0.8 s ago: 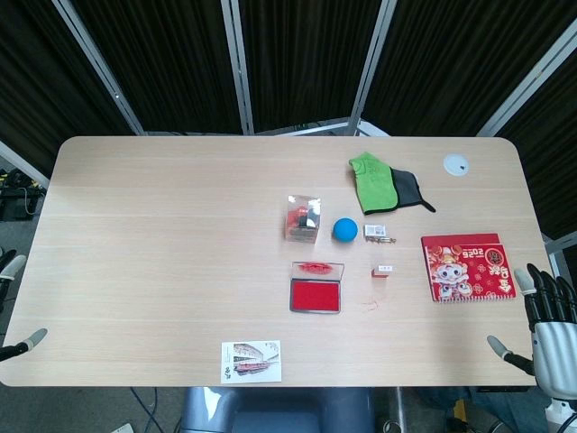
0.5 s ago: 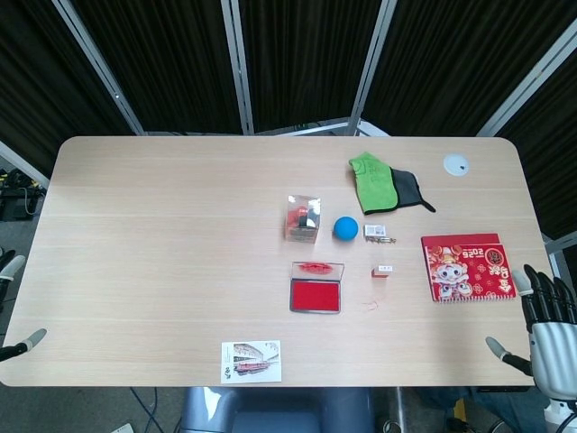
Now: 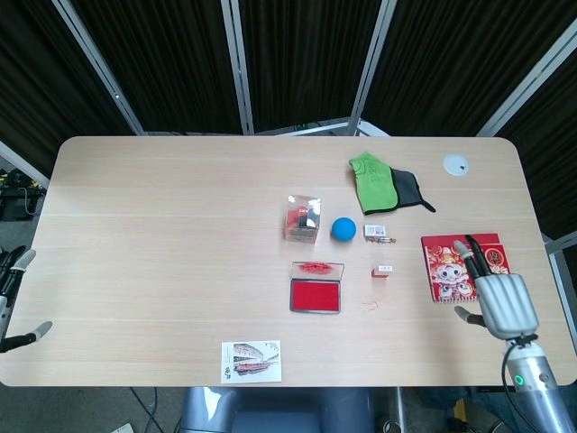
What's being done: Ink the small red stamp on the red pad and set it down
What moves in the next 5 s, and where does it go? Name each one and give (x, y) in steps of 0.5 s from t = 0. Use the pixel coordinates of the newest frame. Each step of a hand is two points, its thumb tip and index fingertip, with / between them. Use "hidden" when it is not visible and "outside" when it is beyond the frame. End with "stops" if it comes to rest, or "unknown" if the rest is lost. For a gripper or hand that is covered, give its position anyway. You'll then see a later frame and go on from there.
small red and white stamp: (382, 272) (382, 272) (382, 272) (382, 272) (382, 272) (382, 272) (377, 271) (357, 281) (337, 289) (327, 293) (324, 297)
left robot hand: (50, 324)/(34, 252) (60, 316)/(46, 246) stops
right robot hand: (456, 309)/(456, 243) (408, 289)/(399, 251) (388, 277)/(383, 248) (382, 276)/(378, 254) (382, 274)/(379, 258) (383, 273)/(383, 261) (379, 273)/(378, 261) (360, 283)/(356, 272) (340, 292)/(333, 281) (330, 295)/(323, 284) (326, 299)/(320, 288)

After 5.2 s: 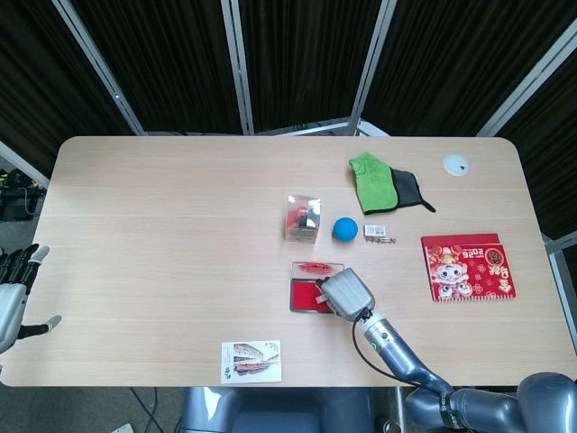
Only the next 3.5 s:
small red and white stamp: (324, 298) (326, 298) (354, 280) (386, 285) (387, 295) stops
right robot hand: (325, 300)/(319, 289) (328, 300)/(321, 289) (358, 283)/(354, 271) (390, 288)/(386, 276) (389, 298)/(385, 286) (385, 299)/(384, 285) (392, 296)/(385, 275) (398, 294)/(394, 272)

